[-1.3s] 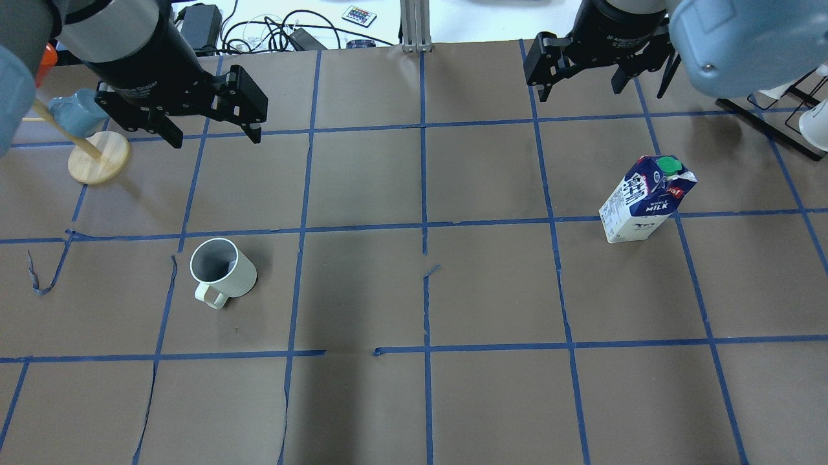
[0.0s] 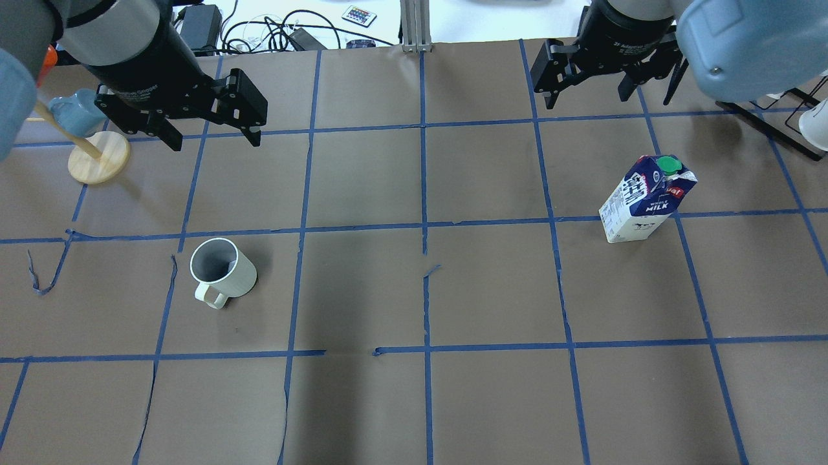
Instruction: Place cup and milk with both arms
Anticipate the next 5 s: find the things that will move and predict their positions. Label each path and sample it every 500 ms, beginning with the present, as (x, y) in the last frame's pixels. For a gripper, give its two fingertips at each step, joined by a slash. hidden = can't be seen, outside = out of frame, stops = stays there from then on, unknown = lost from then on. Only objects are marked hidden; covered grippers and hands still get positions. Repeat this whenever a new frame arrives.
white mug: (224, 271) (224, 271) (224, 271) (224, 271) (227, 264) (246, 247) (321, 194) (395, 142) (412, 127) (423, 118) (423, 118)
blue and white milk carton: (646, 200) (646, 200) (646, 200) (646, 200) (646, 200) (647, 200) (651, 199) (656, 198) (642, 175) (618, 149) (569, 117)
robot's left gripper: (183, 146)/(255, 141) (177, 171)/(247, 166) (205, 226)/(262, 224) (218, 263)/(266, 265) (238, 269)/(254, 270) (259, 237)/(261, 237) (348, 177)/(350, 176) (412, 129)/(414, 129) (432, 110)/(434, 110) (416, 115)/(444, 114) (381, 103)/(430, 101)
robot's right gripper: (551, 103)/(618, 97) (553, 103)/(620, 96) (589, 100)/(655, 93) (629, 126)/(688, 118) (628, 157)/(681, 149) (633, 184)/(682, 176) (639, 187)/(677, 181) (652, 179)/(670, 177) (657, 152)/(672, 149) (624, 129)/(637, 127) (568, 94)/(581, 93)

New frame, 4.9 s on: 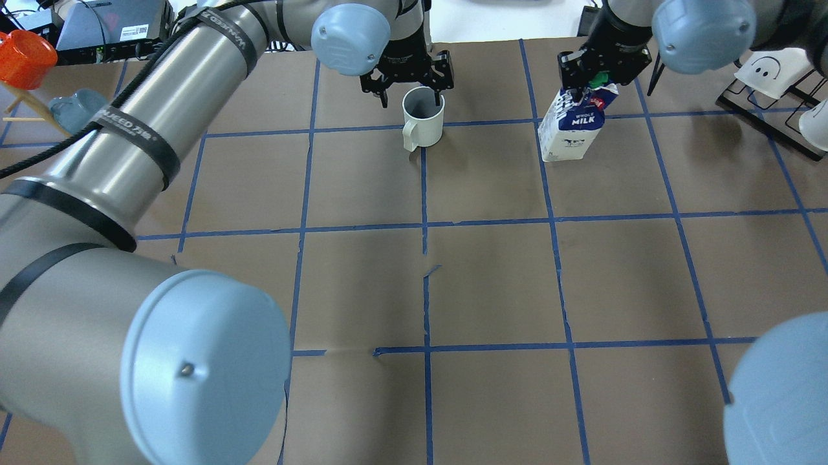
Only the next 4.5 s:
blue and white milk carton: (576, 120) (525, 99) (501, 98) (481, 100) (466, 104) stops
robot's left gripper: (387, 104)/(435, 102) (316, 119)/(372, 120) (247, 164)/(309, 168) (210, 161)/(275, 168) (191, 138)/(258, 144) (188, 138)/(255, 144) stops
robot's right gripper: (577, 100)/(590, 99) (523, 76)/(536, 75) (489, 77)/(501, 77) (473, 73)/(485, 74) (462, 84)/(474, 84) (457, 88)/(480, 88) (457, 63)/(504, 65) (539, 48)/(594, 43) (581, 99)/(647, 94) (565, 98)/(631, 91)

